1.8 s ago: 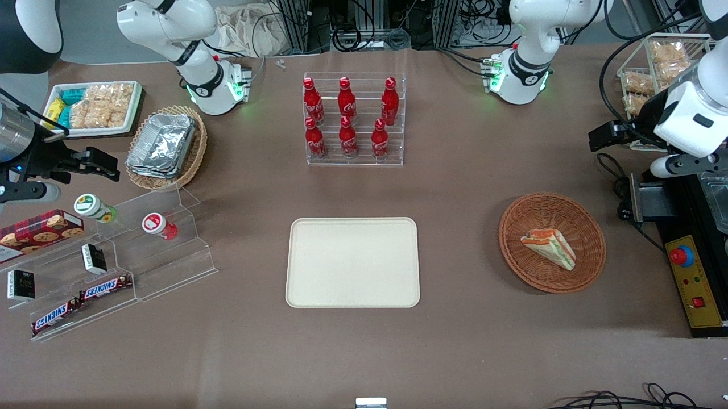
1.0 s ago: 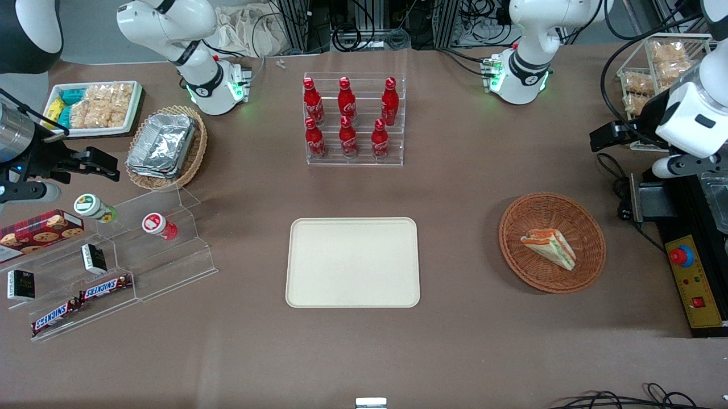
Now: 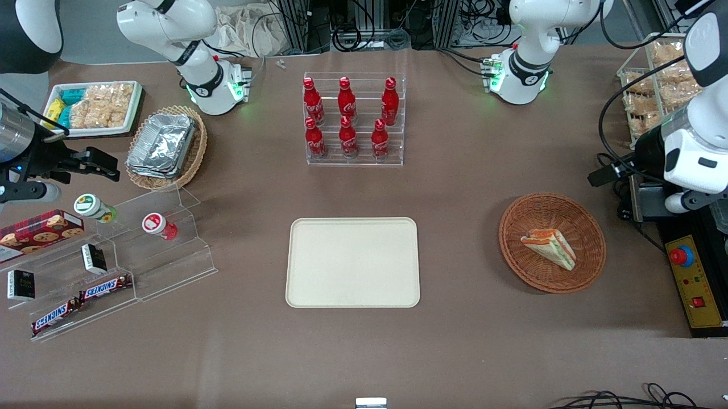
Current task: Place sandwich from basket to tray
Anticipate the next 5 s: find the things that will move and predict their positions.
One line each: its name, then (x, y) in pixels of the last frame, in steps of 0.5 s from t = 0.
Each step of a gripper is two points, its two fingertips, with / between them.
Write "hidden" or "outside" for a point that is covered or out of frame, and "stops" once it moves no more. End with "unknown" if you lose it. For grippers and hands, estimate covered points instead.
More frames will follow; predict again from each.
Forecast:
gripper: (596, 190)/(633, 172) (586, 215)/(615, 190) (572, 242)/(593, 213) (558, 261)/(570, 230) (552, 265)/(561, 235) (556, 267)/(565, 236) (556, 258)/(567, 228) (549, 258)/(560, 230) (551, 252)/(555, 242) (561, 253)/(563, 245) (569, 248)/(572, 243)

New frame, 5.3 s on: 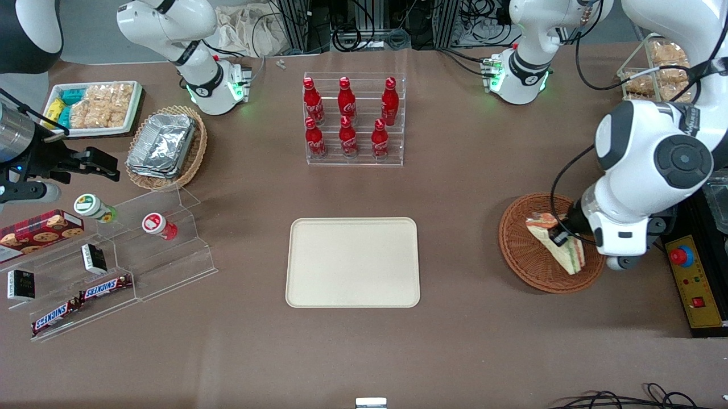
wrapped triangular sandwich: (559, 241) (495, 230) (448, 231) (418, 242) (407, 253) (403, 257) stops
gripper: (557, 240)/(562, 235) (494, 224)/(501, 222) (444, 222)/(451, 222) (414, 234)/(421, 234) (411, 252)/(417, 252) (397, 249)/(403, 248) (401, 251)/(407, 251) (393, 253)/(413, 251) (391, 262)/(423, 258) (413, 253)/(449, 244) (472, 228)/(511, 218)

